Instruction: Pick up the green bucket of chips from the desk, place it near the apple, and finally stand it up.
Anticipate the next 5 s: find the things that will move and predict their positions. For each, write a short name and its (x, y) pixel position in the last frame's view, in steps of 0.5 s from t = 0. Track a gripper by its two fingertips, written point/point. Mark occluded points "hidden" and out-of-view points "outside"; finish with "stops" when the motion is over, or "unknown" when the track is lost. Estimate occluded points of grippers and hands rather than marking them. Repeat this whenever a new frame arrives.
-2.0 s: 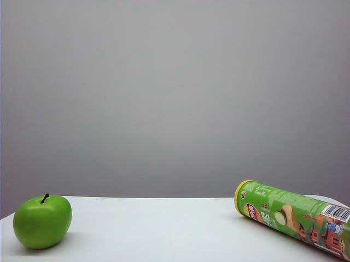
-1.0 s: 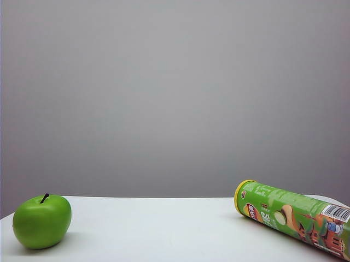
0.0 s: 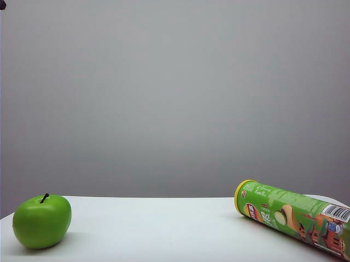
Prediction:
green chips can: (299, 217) (299, 217) (299, 217) (299, 217) (298, 217) (282, 202) (213, 136) (148, 99) (137, 117) (132, 142) (124, 162)
robot's left gripper: (6, 11)/(9, 11) (22, 25)/(34, 17) (26, 33)/(57, 13) (30, 55)/(65, 27) (32, 57)/(66, 28) (31, 58)/(65, 29) (36, 52)/(67, 26) (29, 29)/(60, 6) (25, 31)/(57, 7) (11, 51)/(42, 23) (9, 39)/(40, 6)
robot's right gripper: outside (294, 41)/(294, 41) (258, 98)/(286, 104) (256, 170)/(281, 176) (252, 211)/(278, 215) (253, 219)/(269, 215) (182, 116)/(195, 128) (117, 75)/(128, 84) (136, 82)/(153, 90) (103, 120)/(124, 121) (101, 134)/(123, 135)

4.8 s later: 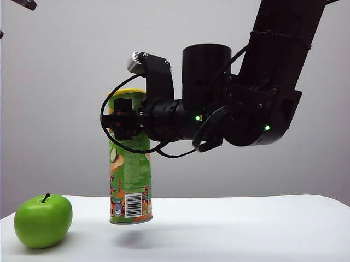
green chips can: (130, 157) (117, 170) (114, 174) (116, 174) (119, 176) stops
robot's left gripper: (6, 39)/(38, 9) (13, 29)/outside (14, 23)/outside (14, 23)/outside (14, 24)/outside (15, 22)/outside (15, 22)/outside outside outside outside outside
robot's right gripper: (107, 123)/(128, 124) (88, 136)/(111, 137) (97, 137)/(119, 138) (93, 139)/(121, 140) (87, 155)/(125, 158) (101, 155)/(139, 159) (117, 142)/(156, 150) (186, 71)/(213, 80) outside outside outside

